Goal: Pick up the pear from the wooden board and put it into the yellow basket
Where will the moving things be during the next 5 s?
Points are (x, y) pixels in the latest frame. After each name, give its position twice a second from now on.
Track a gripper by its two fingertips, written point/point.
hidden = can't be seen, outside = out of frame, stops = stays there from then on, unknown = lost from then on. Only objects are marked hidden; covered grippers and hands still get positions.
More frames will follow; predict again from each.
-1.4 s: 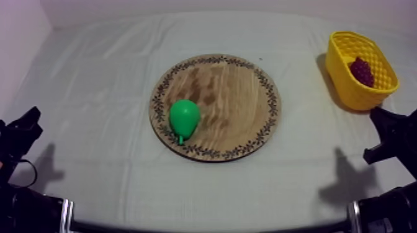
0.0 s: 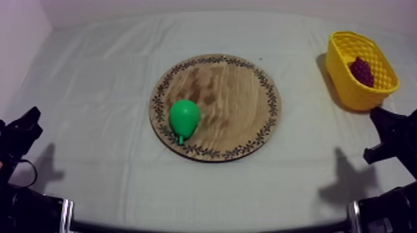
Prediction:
robot's right gripper: (375, 113)/(376, 113) (378, 98)/(378, 98) (363, 42)/(363, 42) (280, 17)/(280, 16) (219, 28)/(220, 27) (187, 51)/(187, 51) (187, 83)/(187, 83) (169, 89)/(203, 79) (166, 107)/(213, 87) (166, 118)/(209, 99) (167, 116)/(207, 100)

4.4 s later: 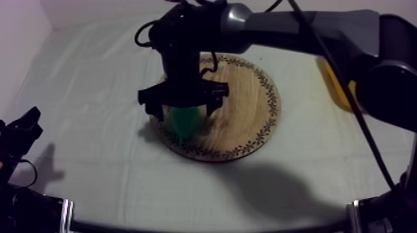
green toy pear: (184, 119) (184, 119) (198, 91) (212, 62) (270, 26) (341, 7) (369, 31) (365, 63) (356, 80) stops
robot's right gripper: (167, 117)/(210, 98) (166, 116)/(207, 99) (172, 118)/(201, 105) (183, 90)/(212, 77) (257, 5)/outside outside (358, 29)/(383, 29) (352, 52)/(379, 52) (356, 48)/(388, 49) (371, 59)/(402, 58) (364, 116)/(392, 106)

